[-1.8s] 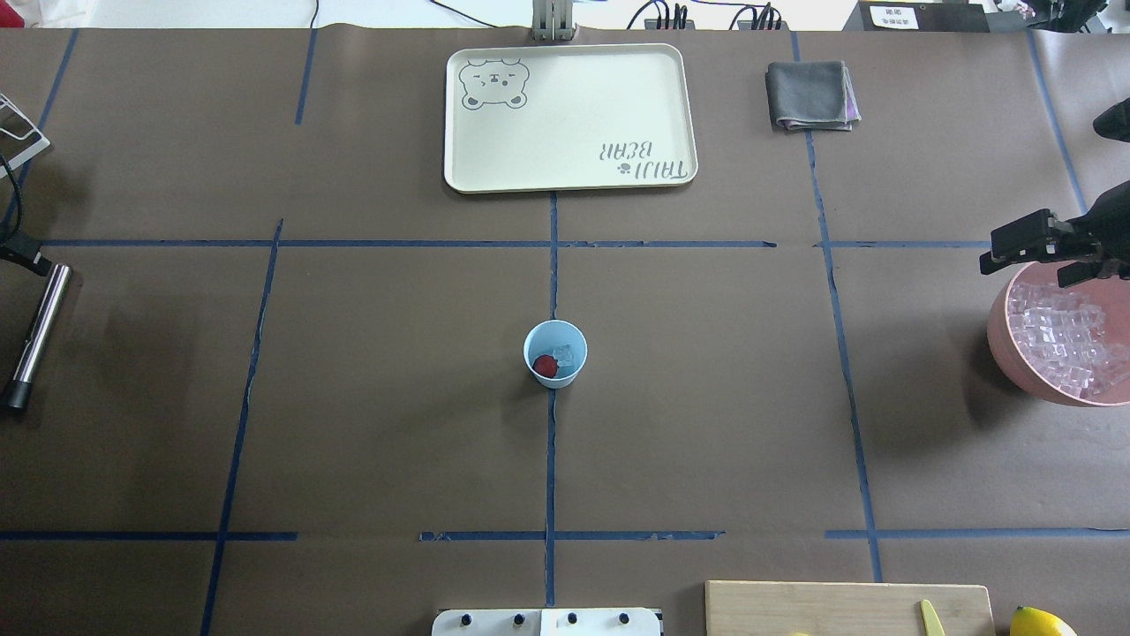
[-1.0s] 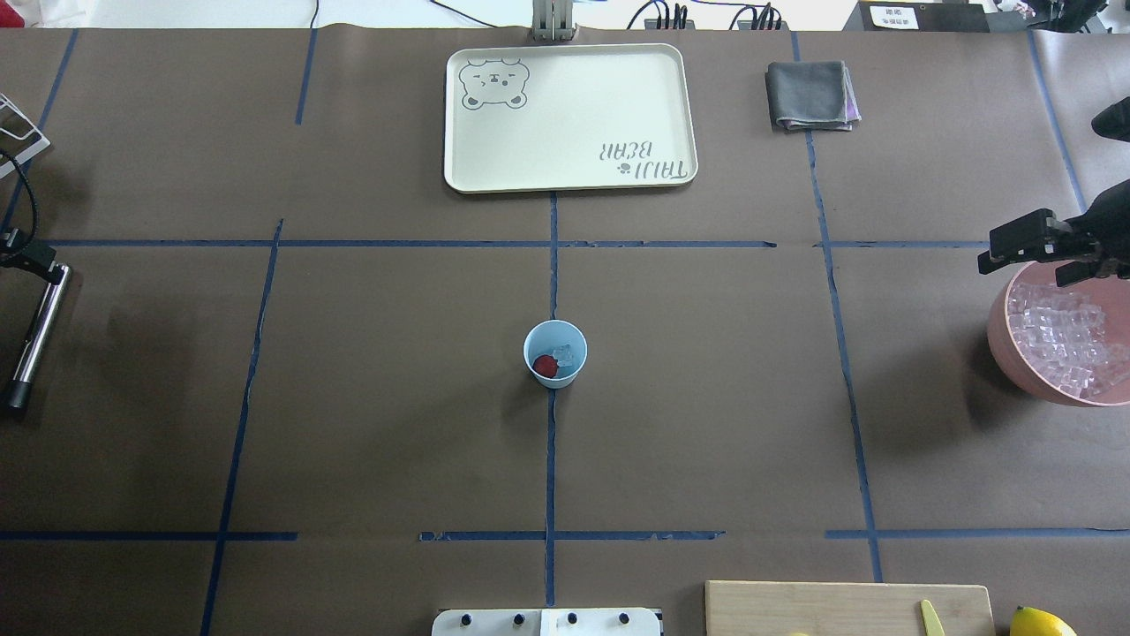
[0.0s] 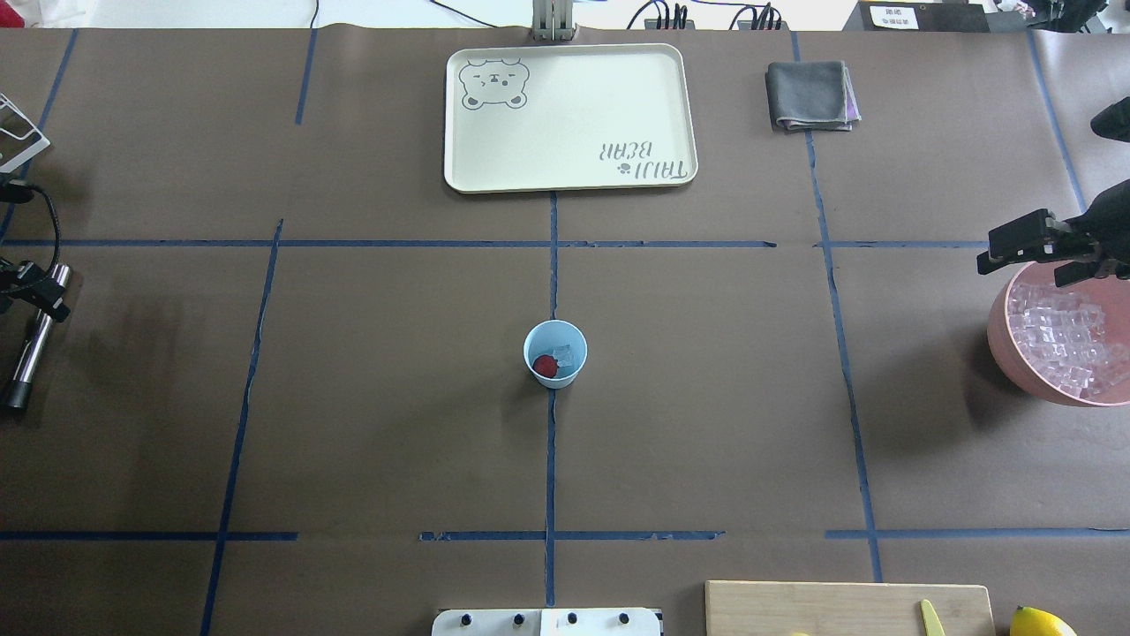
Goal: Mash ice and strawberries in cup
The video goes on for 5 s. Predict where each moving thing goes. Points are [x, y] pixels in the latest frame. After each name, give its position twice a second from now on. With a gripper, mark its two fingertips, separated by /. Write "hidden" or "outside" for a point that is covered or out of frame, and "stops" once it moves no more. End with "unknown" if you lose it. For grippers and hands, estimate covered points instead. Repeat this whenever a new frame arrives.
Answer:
steel muddler with black tip: [37, 336] [37, 336] [37, 336] [36, 338] [40, 334] [68, 311] [205, 276] [397, 279] [517, 287] [559, 290] [569, 290]
robot's left gripper: [19, 311]/[70, 320] [20, 308]/[71, 316] [22, 303]/[74, 311] [29, 302]/[75, 308] [49, 306]/[67, 308] [79, 281]/[96, 284] [188, 222]/[205, 227] [423, 242]/[439, 255] [536, 248]/[553, 267] [569, 265]/[588, 286] [569, 260]/[588, 279]

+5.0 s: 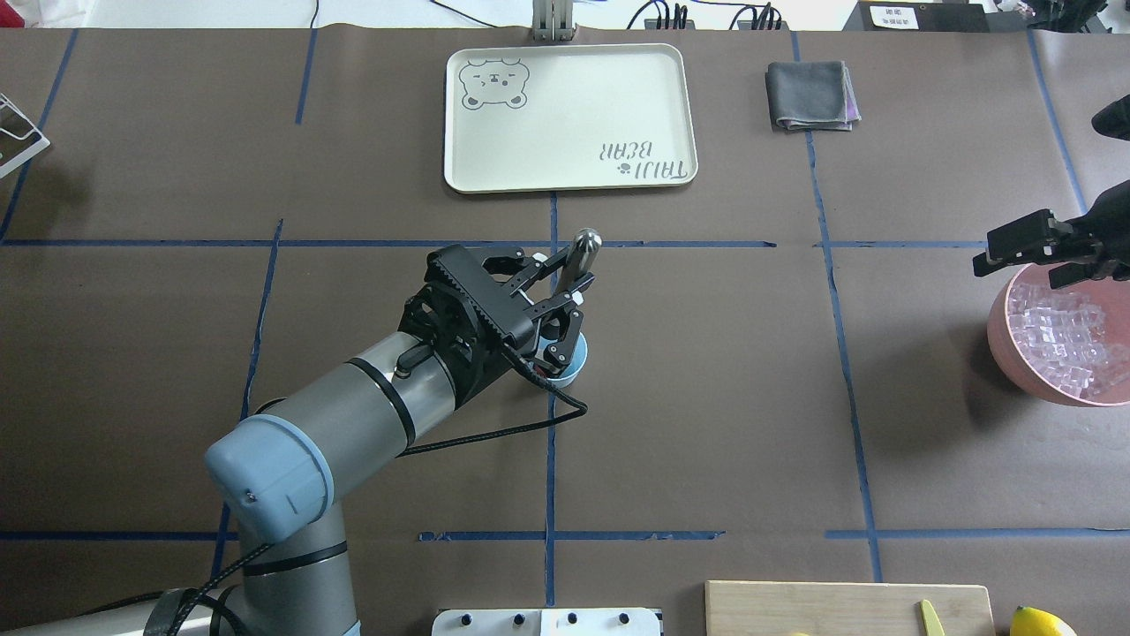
steel muddler with black tip: [569, 290] [576, 308] [576, 324] [576, 333] [586, 312] [554, 262] [466, 209] [296, 217] [178, 273] [60, 330] [4, 353]
robot's left gripper: [569, 260]/[588, 279] [581, 288]/[598, 307] [580, 307]/[597, 326] [579, 310]/[596, 329] [594, 297]/[611, 316] [570, 218]/[590, 239] [471, 180]/[493, 194] [285, 178]/[308, 188] [89, 249]/[115, 253] [19, 335]/[45, 337] [1, 323]/[26, 326]
robot's right gripper: [976, 269]/[1048, 280] [976, 270]/[1048, 281] [976, 270]/[1048, 281] [975, 270]/[1047, 282] [975, 270]/[1048, 282] [997, 259]/[1069, 270] [1067, 255]/outside [1104, 274]/outside [1110, 279]/outside [1113, 286]/outside [1112, 288]/outside

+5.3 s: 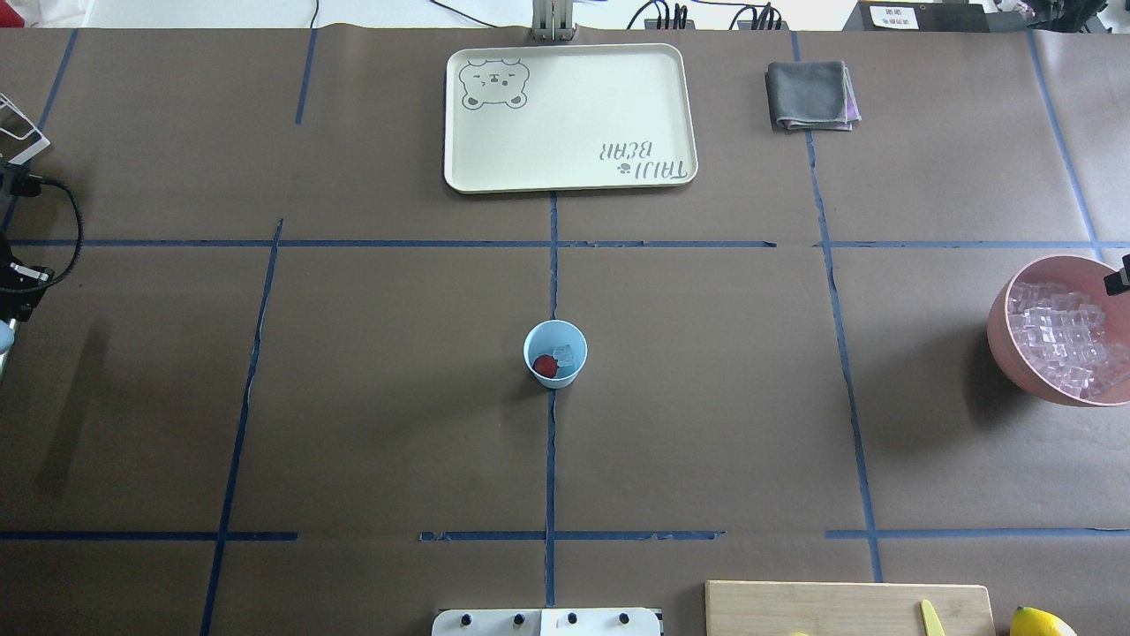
robot's left gripper: [8, 315]/[32, 318] [19, 308]/[42, 311] [15, 312]/[38, 316] [13, 315]/[36, 318] [9, 318]/[32, 322] [8, 320]/[32, 323] outside/[43, 323] outside/[57, 284] outside outside outside
robot's right gripper: [1111, 288]/outside [1111, 287]/outside [1110, 287]/outside [1111, 287]/outside [1110, 288]/outside [1109, 288]/outside [1108, 289]/outside [1113, 288]/outside outside outside outside

